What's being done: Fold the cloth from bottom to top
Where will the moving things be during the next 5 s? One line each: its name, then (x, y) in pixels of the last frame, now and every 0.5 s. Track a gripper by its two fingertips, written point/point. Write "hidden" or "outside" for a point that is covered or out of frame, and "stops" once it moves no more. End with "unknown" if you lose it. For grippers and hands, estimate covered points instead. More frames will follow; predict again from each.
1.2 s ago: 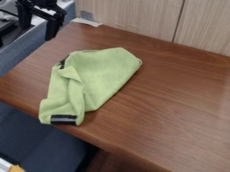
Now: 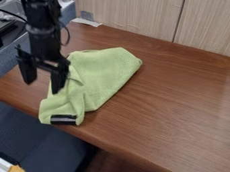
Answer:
green cloth: (87, 81) (87, 81) (87, 82) (86, 82) (84, 80) (89, 72) (95, 69) (99, 68) stops
black robot gripper: (30, 83)/(56, 93) (45, 107)/(69, 120) (47, 120)/(67, 133) (44, 124)/(60, 133) (47, 115)/(55, 120) (56, 85)/(62, 88) (82, 66)/(88, 70) (106, 58)/(112, 61) (109, 65)/(115, 69) (101, 56)/(116, 66) (90, 34)/(108, 49)

